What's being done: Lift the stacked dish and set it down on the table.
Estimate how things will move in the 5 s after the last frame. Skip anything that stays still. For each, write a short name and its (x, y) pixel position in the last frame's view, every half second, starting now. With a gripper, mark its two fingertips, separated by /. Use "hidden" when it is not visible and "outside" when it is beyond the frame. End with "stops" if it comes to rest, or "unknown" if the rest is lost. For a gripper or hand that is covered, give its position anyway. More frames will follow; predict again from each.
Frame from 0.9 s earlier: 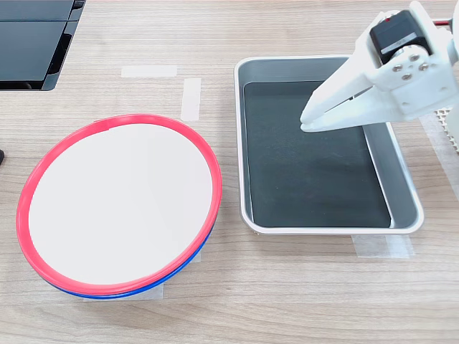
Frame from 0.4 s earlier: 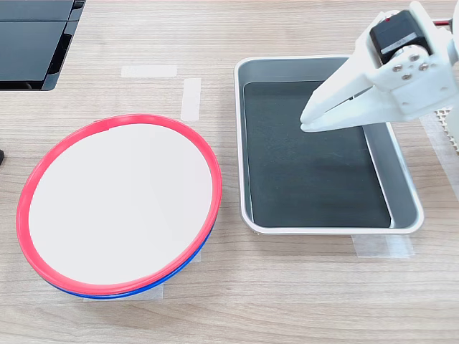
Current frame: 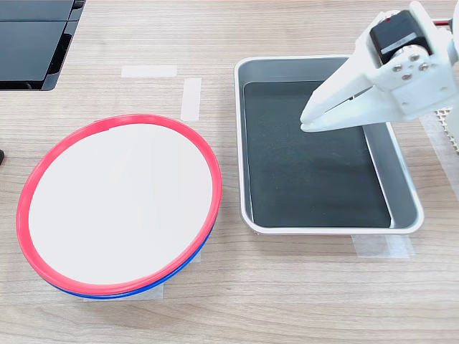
white bowl with red rim: (119, 205) (119, 205) (119, 205) (117, 204) (115, 203) (109, 202) (102, 203) (86, 165) (89, 73) (127, 32) (136, 54)
gripper: (306, 86)/(306, 86) (306, 87)/(306, 87) (286, 98)/(294, 104) (217, 123)/(237, 127) (195, 150)/(218, 150) (182, 174)/(205, 172) (173, 182)/(175, 182) (155, 146)/(156, 146) (152, 42)/(152, 42) (185, 35)/(185, 35) (188, 54)/(188, 54)

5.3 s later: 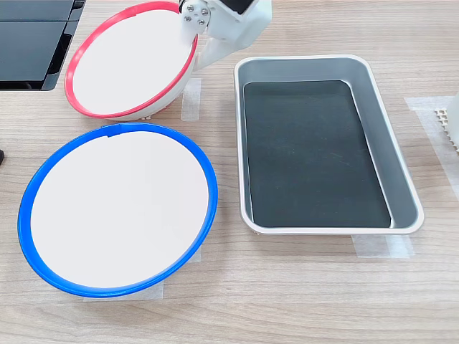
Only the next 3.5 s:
white bowl with red rim: (131, 61) (123, 69) (143, 72) (155, 72) stops
gripper: (181, 64)/(182, 65) (175, 76)/(175, 76) (201, 84)/(210, 86) (233, 43)/(234, 44) (274, 66)/(274, 66) (304, 76)/(304, 76) (304, 71)/(304, 71) (304, 71)/(304, 71)

